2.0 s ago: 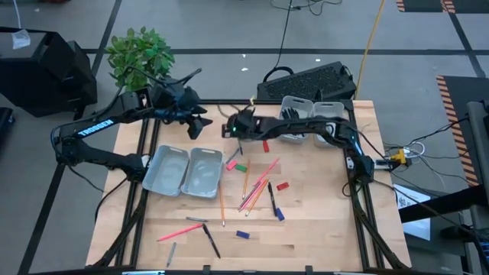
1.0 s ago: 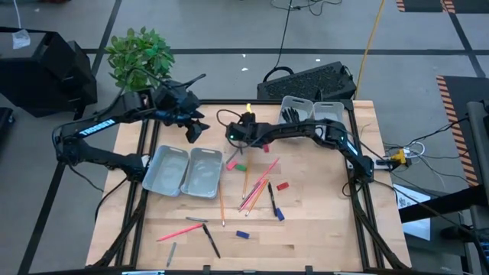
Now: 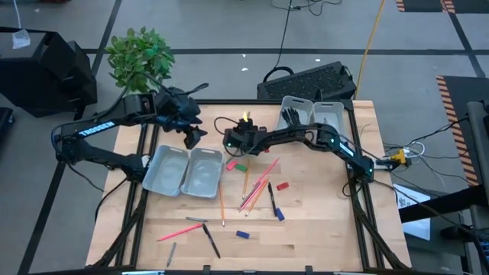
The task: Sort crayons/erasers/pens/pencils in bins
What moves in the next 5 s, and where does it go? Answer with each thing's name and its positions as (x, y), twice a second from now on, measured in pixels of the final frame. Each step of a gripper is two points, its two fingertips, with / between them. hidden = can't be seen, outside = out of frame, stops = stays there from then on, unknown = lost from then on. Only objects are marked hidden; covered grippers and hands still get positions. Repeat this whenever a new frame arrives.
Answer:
robot's left gripper: (202, 123)/(207, 134) (202, 127)/(206, 139) (203, 127)/(206, 138) (203, 129)/(206, 140) (207, 135)/(210, 145) (219, 142)/(220, 154) (229, 135)/(227, 149) (237, 113)/(239, 124) (235, 116)/(240, 125) (225, 121)/(230, 131) (222, 133)/(229, 141)
robot's right gripper: (240, 124)/(248, 124) (246, 124)/(251, 124) (247, 127)/(249, 127) (251, 151)/(252, 151) (280, 169)/(281, 168) (308, 154)/(309, 154) (328, 134)/(329, 134) (325, 133)/(326, 133) (318, 127)/(323, 126) (293, 120)/(297, 117) (254, 135)/(258, 131)

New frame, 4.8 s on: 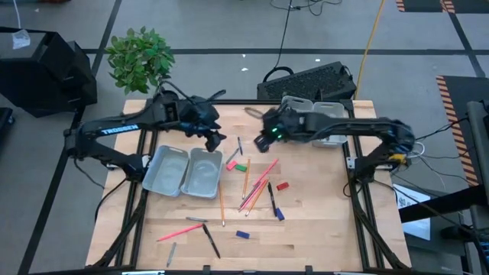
dark gray crayon: (240, 146) hidden (240, 146) (240, 146) (239, 146) (242, 137) hidden (270, 115) (270, 122) (270, 118) (271, 125)
robot's left gripper: (221, 128)/(226, 138) (228, 136)/(237, 143) (238, 142)/(248, 143) (235, 138)/(244, 138) (236, 143)/(237, 143) (240, 135)/(242, 135) (269, 86)/(270, 87) (278, 100)/(278, 102) (279, 109)/(279, 110) (279, 108)/(279, 110) (283, 108)/(283, 109)
robot's right gripper: (262, 131)/(265, 128) (257, 125)/(261, 121) (277, 113)/(280, 108) (279, 112)/(282, 107) (279, 110)/(282, 105) (285, 118)/(288, 112) (283, 123)/(289, 117) (267, 118)/(270, 109) (267, 127)/(267, 117) (265, 133)/(265, 122) (272, 127)/(270, 117)

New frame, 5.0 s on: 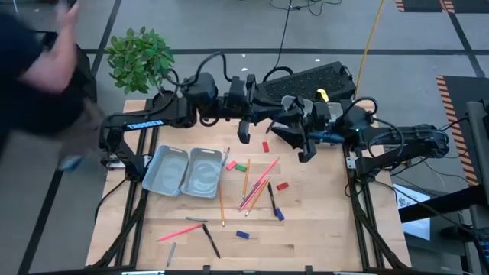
dark gray crayon: (271, 125) (272, 124) (273, 121) hidden hidden (322, 131) (322, 131) (322, 131) (322, 131) (322, 131) hidden
robot's left gripper: (283, 108)/(283, 109) (283, 112)/(283, 114) (280, 110)/(279, 115) (213, 110)/(213, 125) (190, 111)/(192, 122) (194, 119)/(198, 129) (208, 125)/(213, 133) (230, 144)/(237, 151) (224, 144)/(232, 149) (225, 151)/(229, 154) (225, 149)/(226, 150)
robot's right gripper: (272, 127)/(270, 117) (269, 121)/(269, 116) (268, 117)/(268, 116) (294, 97)/(295, 97) (325, 121)/(326, 121) (324, 134)/(326, 134) (311, 119)/(317, 117) (288, 115)/(292, 111) (285, 121)/(289, 117) (285, 122)/(289, 118) (282, 133)/(285, 127)

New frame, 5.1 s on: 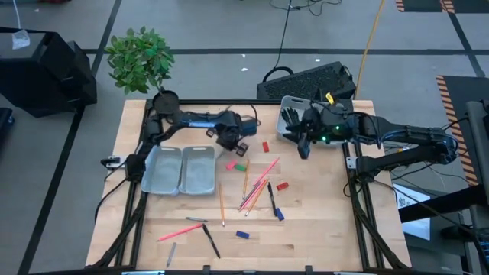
gray crayon: (223, 151) (247, 140) (271, 128) hidden hidden hidden hidden hidden hidden hidden (322, 128)
robot's left gripper: (225, 145)/(226, 146) (256, 106)/(257, 107) (276, 113)/(277, 114) (281, 121)/(281, 122) (278, 122)/(279, 126) (238, 107)/(241, 123) (210, 108)/(216, 123) (211, 128)/(216, 143) (212, 141)/(216, 157) (216, 172)/(221, 187) (197, 234)/(200, 252)
robot's right gripper: (283, 135)/(285, 129) (277, 147)/(279, 140) (274, 133)/(274, 124) (273, 134)/(274, 129) (273, 132)/(273, 131) (292, 101)/(292, 100) (328, 111)/(329, 110) (328, 126)/(329, 126) (323, 130)/(329, 129) (306, 139)/(311, 135) (283, 176)/(285, 169)

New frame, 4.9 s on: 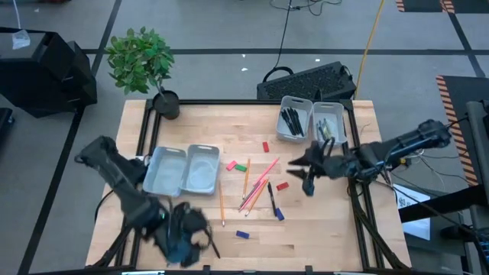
translucent plastic bin: (201, 169) (202, 169) (202, 169) (204, 172) (209, 176) (211, 178) (212, 177) (212, 177) (210, 173) (202, 169) (199, 167)
robot's left gripper: (202, 229)/(206, 247) (189, 231)/(189, 249) (189, 215)/(188, 225) (194, 213)/(192, 220) (187, 216)/(185, 222) (191, 216)/(189, 221) (196, 193)/(191, 203) (199, 188)/(195, 194) (206, 193)/(206, 194) (194, 194)/(194, 194) (194, 187)/(194, 194)
robot's right gripper: (287, 169)/(289, 163) (275, 195)/(276, 187) (274, 191)/(274, 183) (269, 181)/(270, 174) (267, 176)/(268, 169) stops

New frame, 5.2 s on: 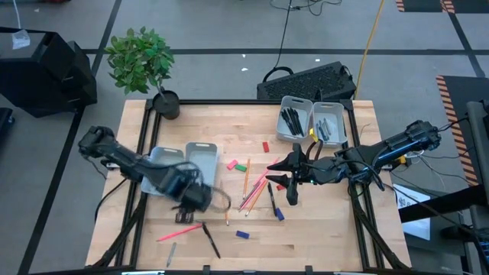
gray crayon: (195, 219) (195, 219) (195, 219) (195, 219) (195, 219) (195, 219) hidden hidden (264, 151) (268, 152) (268, 152)
robot's left gripper: (195, 196)/(194, 206) (187, 221)/(184, 229) (193, 216)/(190, 223) (190, 216)/(189, 219) (190, 216)/(190, 218) (192, 217)/(192, 219) (205, 207)/(205, 209) (239, 157)/(239, 159) (263, 151)/(264, 153) (267, 153)/(267, 154) (263, 150)/(264, 158)
robot's right gripper: (266, 176)/(268, 168) (266, 177)/(268, 170) (267, 180)/(268, 173) (266, 180)/(268, 173) (266, 183)/(267, 176) (266, 183)/(267, 176) (264, 178)/(266, 169) (270, 162)/(272, 146) (267, 159)/(268, 144) (264, 153)/(265, 146) (264, 150)/(265, 149)

